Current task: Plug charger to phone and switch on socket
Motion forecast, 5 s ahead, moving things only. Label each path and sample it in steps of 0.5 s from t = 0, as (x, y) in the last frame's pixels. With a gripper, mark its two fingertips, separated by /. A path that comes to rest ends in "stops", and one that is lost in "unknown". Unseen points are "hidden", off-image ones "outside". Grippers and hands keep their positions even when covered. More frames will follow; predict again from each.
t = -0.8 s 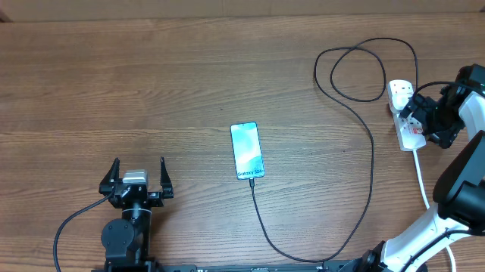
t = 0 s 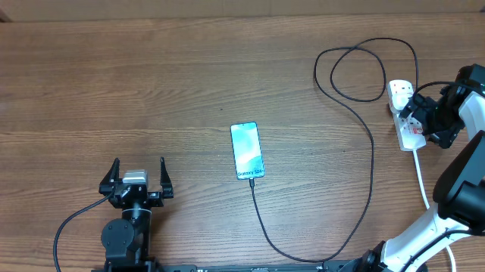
robot's right gripper: (401, 116)/(429, 137) (401, 116)/(429, 137) (419, 95)/(449, 118) (451, 72)/outside (440, 77)/(480, 102) (380, 133)/(413, 149) (359, 161)/(390, 175) (345, 165)/(376, 172) (336, 175)/(368, 180) (341, 165)/(374, 168) (339, 158)/(374, 157)

